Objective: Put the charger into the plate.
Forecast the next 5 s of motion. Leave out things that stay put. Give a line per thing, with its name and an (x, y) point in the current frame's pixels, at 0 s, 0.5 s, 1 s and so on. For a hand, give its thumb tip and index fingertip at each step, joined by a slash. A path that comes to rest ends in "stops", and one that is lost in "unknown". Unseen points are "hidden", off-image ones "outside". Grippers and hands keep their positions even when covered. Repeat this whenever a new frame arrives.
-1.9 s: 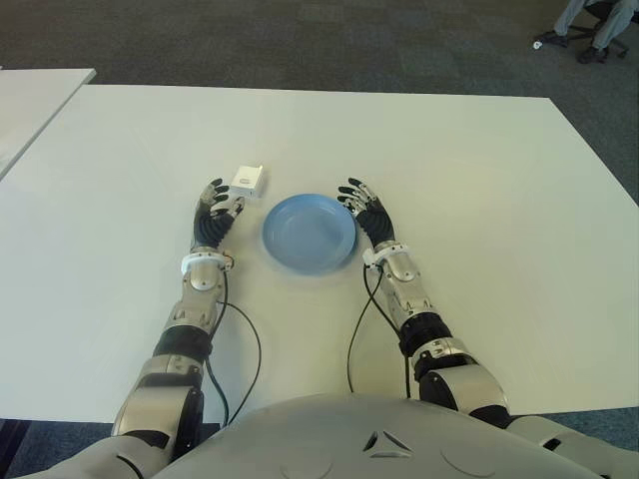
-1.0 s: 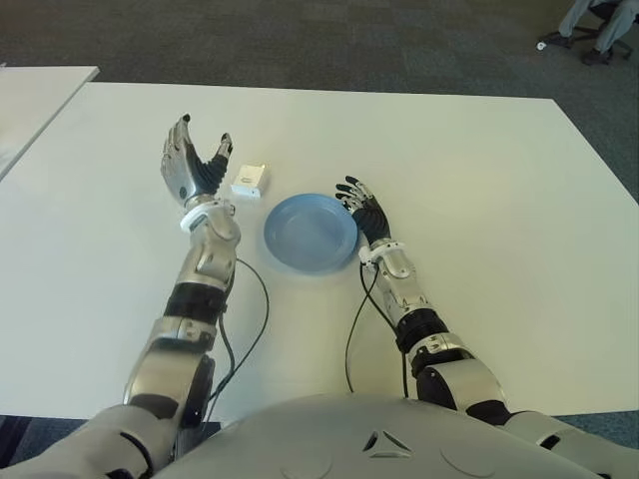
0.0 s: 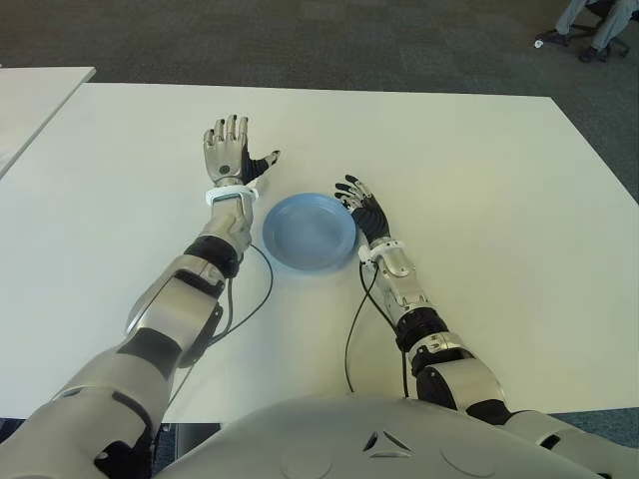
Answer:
white charger: (248, 181) (249, 181) (251, 181) (248, 182) (247, 184) (247, 187) (246, 191) (241, 200) (237, 205) stops
left robot hand: (279, 152)/(246, 117) (280, 178)/(254, 146) (277, 190)/(252, 162) (272, 192)/(248, 163) (267, 199)/(244, 166) (262, 203)/(244, 170) (258, 206)/(245, 174) (251, 211)/(244, 184) (246, 215)/(240, 188) (245, 215)/(237, 188) (244, 218)/(234, 189)
right robot hand: (342, 200)/(346, 177) (343, 201)/(346, 178) (345, 200)/(348, 177) (347, 200)/(351, 176) (349, 200)/(354, 176) (351, 200)/(356, 176) stops

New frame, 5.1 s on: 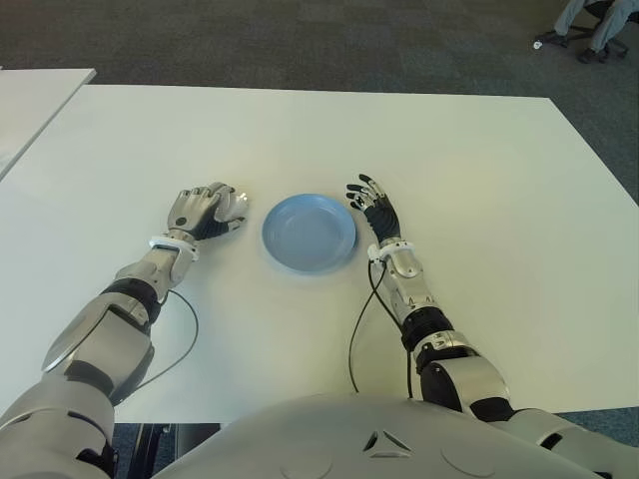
white charger: (232, 207) (231, 212) (234, 201) (246, 195) stops
left robot hand: (244, 219)/(234, 190) (244, 228)/(235, 194) (248, 217)/(238, 175) (261, 181)/(245, 134) (275, 172)/(256, 125) (289, 166)/(270, 118) (284, 175)/(268, 135) (273, 185)/(252, 132) (272, 192)/(250, 138) (259, 207)/(240, 157) (252, 210)/(233, 165)

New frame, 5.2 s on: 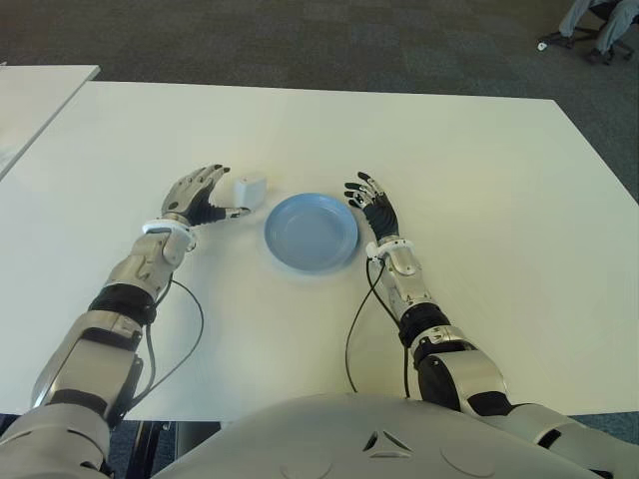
left robot hand: (250, 211)/(230, 169) (252, 214)/(229, 179) (256, 212)/(232, 177) (259, 208)/(236, 174) (266, 204)/(243, 170) (269, 203)/(247, 168) (267, 203)/(246, 165) (266, 206)/(246, 170) (265, 210)/(245, 176) (264, 210)/(243, 180) (255, 207)/(238, 178)

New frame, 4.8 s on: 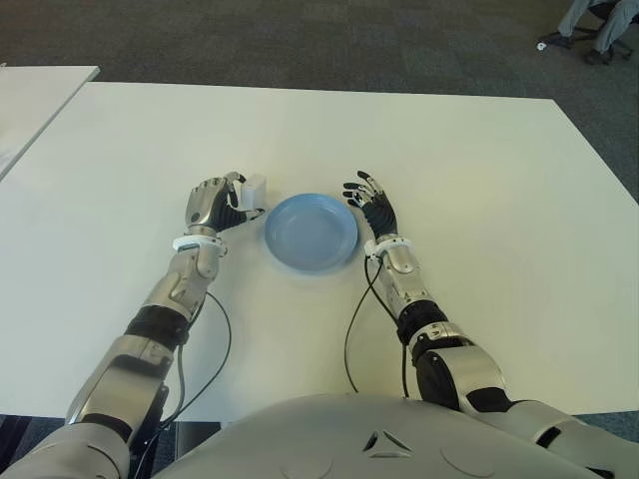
left robot hand: (264, 211)/(245, 181) (242, 202)/(229, 173) (228, 190)/(219, 165) (226, 175)/(219, 157) (227, 180)/(224, 160) (233, 180)/(229, 159) (242, 182)/(238, 158) (250, 186)/(246, 159) (264, 189)/(261, 164) (270, 191)/(267, 165) (271, 194)/(270, 166)
right robot hand: (352, 197)/(358, 173) (353, 196)/(358, 172) (353, 196)/(358, 172) (352, 196)/(357, 172) (354, 196)/(359, 172) (352, 197)/(357, 174) (351, 197)/(355, 175) (349, 198)/(352, 177) (347, 199)/(349, 179) stops

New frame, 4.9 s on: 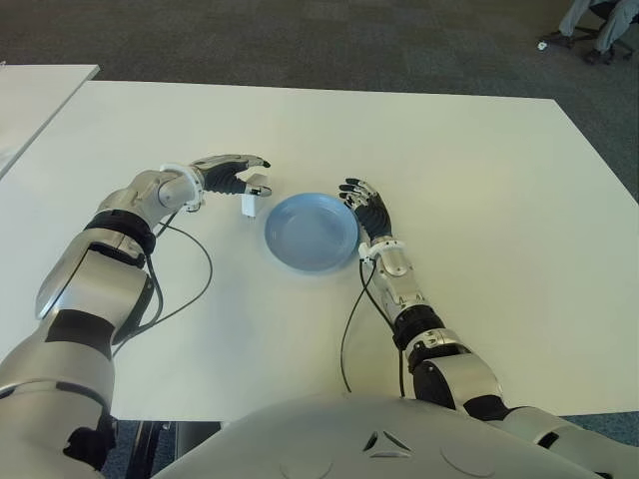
white charger: (254, 197) (254, 196) (250, 199) (247, 204) (245, 209) (243, 208) (239, 208) (237, 208) stops
left robot hand: (272, 193)/(270, 166) (271, 198)/(270, 170) (269, 203)/(268, 176) (268, 209)/(266, 181) (267, 214)/(264, 185) (266, 214)/(260, 183) (261, 213)/(254, 182) (261, 210)/(250, 178) (261, 210)/(247, 177) (261, 211)/(246, 178) (262, 206)/(247, 175)

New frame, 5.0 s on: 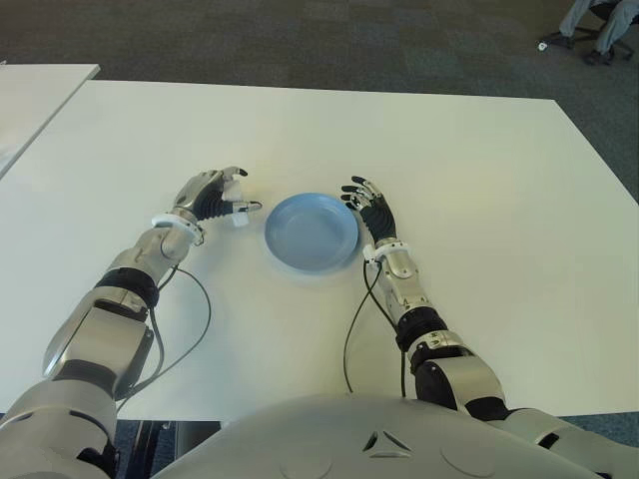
white charger: (236, 204) (243, 153) (252, 140) (281, 153) (304, 171) (312, 188) (310, 196) (306, 206) (297, 219) (292, 227) (292, 229)
left robot hand: (262, 206)/(247, 175) (270, 157)/(253, 119) (281, 144)/(261, 104) (311, 157)/(291, 122) (333, 175)/(314, 144) (339, 192)/(322, 164) (337, 199)/(319, 174) (332, 209)/(314, 187) (321, 226)/(306, 201) (316, 236)/(309, 197) (315, 239)/(311, 195)
right robot hand: (349, 200)/(352, 178) (347, 199)/(350, 178) (349, 198)/(352, 176) (350, 196)/(354, 174) (351, 195)/(356, 173) (353, 195)/(358, 173) (353, 195)/(359, 172) (354, 195)/(360, 172) stops

